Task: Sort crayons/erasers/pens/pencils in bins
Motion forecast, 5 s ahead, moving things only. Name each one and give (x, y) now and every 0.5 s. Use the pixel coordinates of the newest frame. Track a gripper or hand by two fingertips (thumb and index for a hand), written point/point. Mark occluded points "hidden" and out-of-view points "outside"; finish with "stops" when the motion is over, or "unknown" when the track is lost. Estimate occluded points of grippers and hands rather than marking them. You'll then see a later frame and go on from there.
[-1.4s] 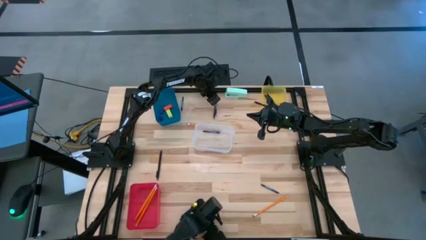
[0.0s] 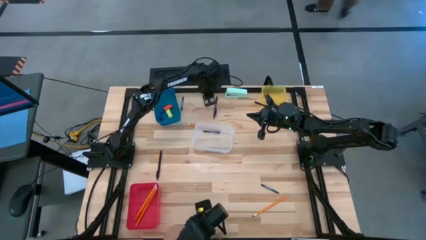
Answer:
hand on the right: outside outside outside outside (243, 231)/(244, 220) (241, 226)/(239, 213) (240, 226)/(238, 214) (239, 226)/(237, 214) (239, 225)/(237, 213) (239, 225)/(238, 212) (244, 224)/(243, 212)
robot's left gripper: (209, 94)/(210, 97) (205, 99)/(205, 99) (198, 98)/(198, 98) (188, 101)/(188, 101) (187, 97)/(187, 97) stops
robot's right gripper: (247, 115)/(247, 115) (247, 116)/(247, 116) (234, 107)/(234, 107) (222, 98)/(222, 98) (215, 97)/(215, 97) (214, 98)/(214, 98) (215, 98)/(215, 98) (212, 99)/(212, 99) (213, 94)/(213, 94) (216, 99)/(216, 99) (219, 102)/(219, 102)

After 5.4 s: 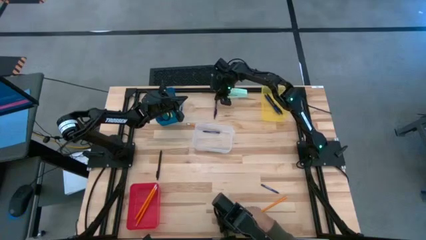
dark pen: (216, 108) (217, 108) (218, 107) (218, 105) (219, 102) (219, 99) hidden hidden hidden hidden (269, 105)
hand on the right: (243, 221)/(242, 209) (237, 220)/(231, 211) (237, 220)/(229, 211) (242, 220)/(235, 211) (243, 220)/(235, 211) (243, 221)/(235, 211) (251, 221)/(244, 210) (276, 227)/(272, 215) outside outside outside
robot's right gripper: (215, 101)/(215, 100) (218, 107)/(214, 101) (224, 107)/(222, 105) (227, 108)/(224, 104) (226, 106)/(225, 105) (224, 102)/(223, 101) (226, 94)/(226, 93) (240, 87)/(241, 86) (258, 94)/(259, 93) (274, 101)/(275, 101) (273, 105)/(273, 104)

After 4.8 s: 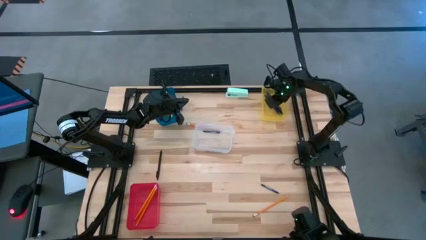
robot's left gripper: (188, 101)/(188, 101) (188, 101)/(188, 101) (192, 102)/(192, 102) (190, 91)/(190, 91) (190, 92)/(191, 92) (184, 95)/(188, 97) (182, 95)/(186, 98) (181, 97)/(184, 99) (182, 97)/(185, 99) (181, 99)/(184, 101) (183, 101)/(184, 101)
robot's right gripper: (273, 104)/(274, 104) (272, 107)/(274, 106) (272, 104)/(272, 104) (258, 100)/(258, 100) (253, 98)/(253, 98) stops

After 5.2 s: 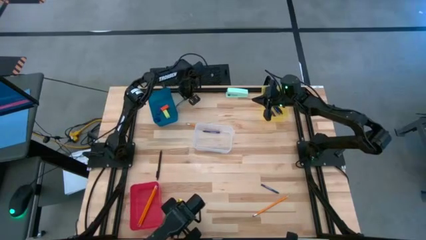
blue crayon: (182, 102) (193, 102) (200, 102) hidden hidden (211, 139) stops
robot's left gripper: (185, 99)/(185, 99) (195, 90)/(195, 90) (208, 112)/(208, 112) (215, 131)/(215, 131) (215, 136)/(215, 137) (210, 134)/(210, 135) (215, 144)/(215, 144) (211, 158)/(211, 158) (210, 160)/(210, 160) stops
robot's right gripper: (252, 100)/(252, 100) (252, 100)/(252, 100) (252, 100)/(252, 100) (253, 99)/(253, 99) (251, 101)/(251, 101) (252, 108)/(252, 108) (255, 138)/(255, 138) (268, 163)/(268, 161) (280, 201)/(277, 191) (278, 207)/(276, 199) (274, 204)/(273, 200)

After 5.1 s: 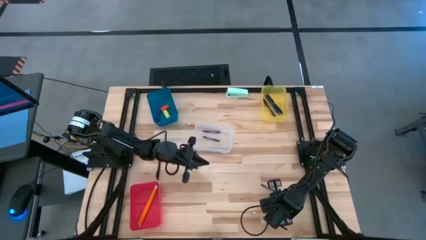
orange pencil: (270, 205) hidden hidden hidden (245, 180) (230, 160) (216, 141) stops
robot's left gripper: (209, 163)/(209, 163) (205, 170)/(205, 170) (194, 164)/(194, 164) (194, 159)/(194, 159) (196, 146)/(196, 146) (197, 146)/(197, 147) (206, 135)/(205, 141) (214, 136)/(213, 143) (214, 135)/(213, 142) (217, 137)/(216, 141) (217, 137)/(217, 138)
robot's right gripper: (274, 204)/(273, 200) (273, 203)/(272, 200) (272, 202)/(272, 201) (263, 200)/(263, 199) (250, 179)/(250, 178) (224, 158)/(224, 157) (217, 146)/(217, 145) stops

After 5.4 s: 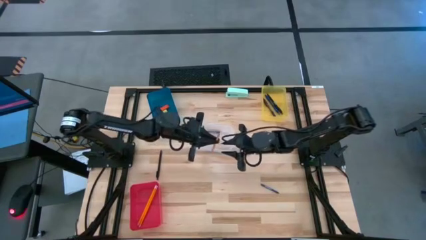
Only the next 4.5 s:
orange pencil: (216, 141) hidden hidden hidden (146, 199) (146, 201) stops
robot's left gripper: (219, 140)/(219, 140) (205, 149)/(205, 149) (179, 173)/(179, 174) (166, 189)/(166, 189) (156, 203)/(156, 203) (156, 199)/(156, 199) (155, 197)/(156, 198) (154, 196)/(155, 197) (149, 196)/(151, 197) (147, 198)/(150, 202)
robot's right gripper: (221, 152)/(221, 144) (232, 151)/(232, 150) (233, 150)/(233, 150) (229, 155)/(229, 155) (231, 163)/(231, 163) (230, 159)/(230, 159) stops

